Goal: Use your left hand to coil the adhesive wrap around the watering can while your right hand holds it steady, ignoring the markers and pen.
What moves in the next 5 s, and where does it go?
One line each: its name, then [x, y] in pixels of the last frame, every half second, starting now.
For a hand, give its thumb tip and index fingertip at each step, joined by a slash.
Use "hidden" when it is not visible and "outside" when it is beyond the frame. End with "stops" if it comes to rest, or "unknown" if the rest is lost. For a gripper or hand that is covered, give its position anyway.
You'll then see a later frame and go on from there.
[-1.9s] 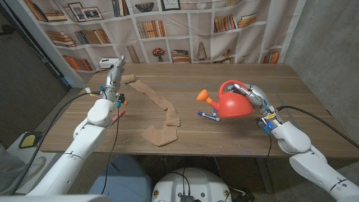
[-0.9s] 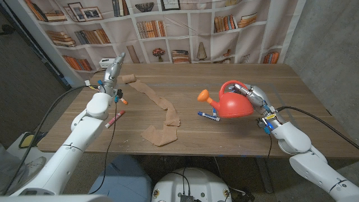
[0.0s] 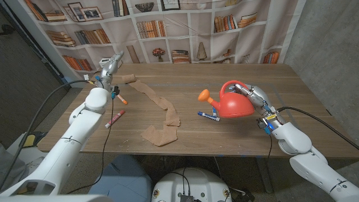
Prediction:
left robot hand: [121, 62]/[123, 52] [122, 62]/[124, 53] [122, 62]/[124, 54] [122, 63]/[124, 55] [121, 64]/[124, 57] [121, 65]/[125, 59] [121, 66]/[125, 60] [121, 66]/[123, 61] [122, 66]/[120, 61] [123, 66]/[116, 61] [123, 69]/[113, 63]

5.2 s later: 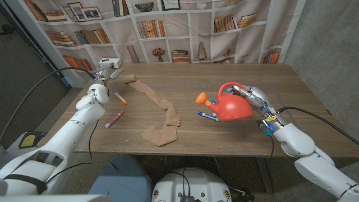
left robot hand: [123, 70]/[113, 63] [126, 71]/[115, 63] [125, 73]/[117, 65] [126, 75]/[119, 66] [128, 76]/[121, 66] [129, 75]/[122, 66] [130, 75]/[122, 66] [130, 75]/[123, 66] [131, 75]/[125, 67] [132, 75]/[126, 67] [134, 77]/[128, 68]

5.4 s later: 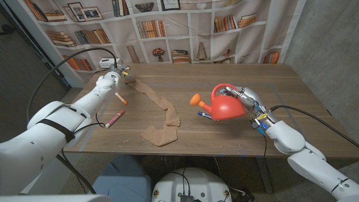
robot's left hand: [132, 73] [131, 74] [132, 75] [131, 76] [130, 76] [131, 77] [132, 79] [131, 80] [131, 81] [129, 83] [127, 86]

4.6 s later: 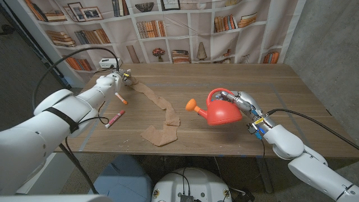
red watering can: [219, 109] [219, 109] [220, 110] [222, 110] [226, 109] [229, 104] [231, 99] [231, 96] [232, 94] [230, 94] [227, 94]
tan adhesive wrap: [160, 110] [160, 110] [161, 109] [161, 107] [161, 104] [160, 101] [161, 99] [162, 97] [165, 94] [168, 92] [170, 91]
left robot hand: [131, 84]/[130, 72] [131, 84]/[131, 73] [134, 82]/[134, 71] [139, 75]/[140, 65] [140, 68]/[142, 56] [141, 63]/[143, 50] [141, 58]/[144, 46] [146, 54]/[148, 41] [152, 49]/[155, 35] [156, 47]/[157, 32] [160, 45]/[159, 31]
right robot hand: [222, 93]/[215, 96] [222, 93]/[215, 96] [223, 93]/[217, 96] [226, 94]/[220, 96] [231, 92]/[224, 95] [236, 87]/[229, 90] [238, 81]/[231, 85] [240, 78]/[232, 81] [240, 76]/[233, 79] [239, 76]/[231, 79] [236, 76]/[229, 80]

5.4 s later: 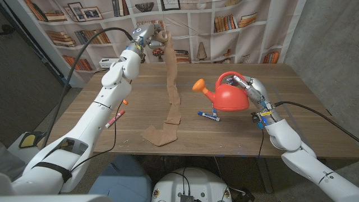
red watering can: [225, 94] [224, 94] [223, 94] [222, 95] [220, 95] [218, 95] [216, 95] [213, 96] [210, 96] [206, 95] [205, 95]
tan adhesive wrap: [172, 90] [173, 89] [176, 89] [178, 88] [180, 88] [183, 86] [186, 85] [188, 85] [189, 85] [191, 84] [193, 83]
left robot hand: [163, 44]/[161, 29] [168, 45]/[168, 30] [173, 44]/[174, 29] [176, 43]/[177, 27] [180, 42]/[182, 26] [185, 39]/[185, 23] [189, 40]/[191, 23] [193, 41]/[196, 23] [196, 41]/[199, 23] [199, 42]/[202, 22] [201, 41]/[205, 20]
right robot hand: [234, 77]/[227, 80] [233, 77]/[226, 80] [232, 77]/[224, 80] [230, 77]/[223, 80] [227, 77]/[220, 80] [225, 77]/[218, 80] [223, 77]/[216, 80] [219, 77]/[213, 80] [216, 77]/[209, 80] [211, 76]/[205, 80] [208, 76]/[203, 80]

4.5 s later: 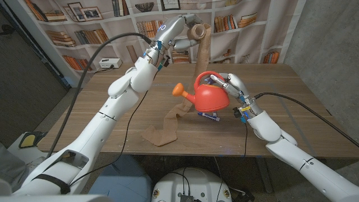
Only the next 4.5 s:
red watering can: [206, 95] [205, 95] [203, 94] [201, 93] [204, 92] [207, 90] [211, 89] [213, 86] [216, 81] [221, 74]
tan adhesive wrap: [191, 84] [193, 83] [194, 82] [196, 81] [195, 79] [195, 78] [195, 76] [195, 75] [196, 76] [196, 79]
left robot hand: [199, 42]/[202, 22] [201, 41]/[205, 20] [205, 41]/[209, 19] [207, 41]/[211, 17] [205, 40]/[208, 16] [203, 39]/[205, 14] [201, 39]/[203, 13] [200, 41]/[201, 14] [200, 44]/[200, 17] [200, 49]/[198, 23]
right robot hand: [211, 76]/[205, 80] [208, 76]/[203, 80] [206, 75]/[200, 79] [204, 75]/[199, 79] [208, 74]/[202, 78] [211, 73]/[206, 77] [216, 72]/[210, 76] [219, 70]/[213, 73] [224, 65]/[217, 68] [231, 60]/[223, 62]

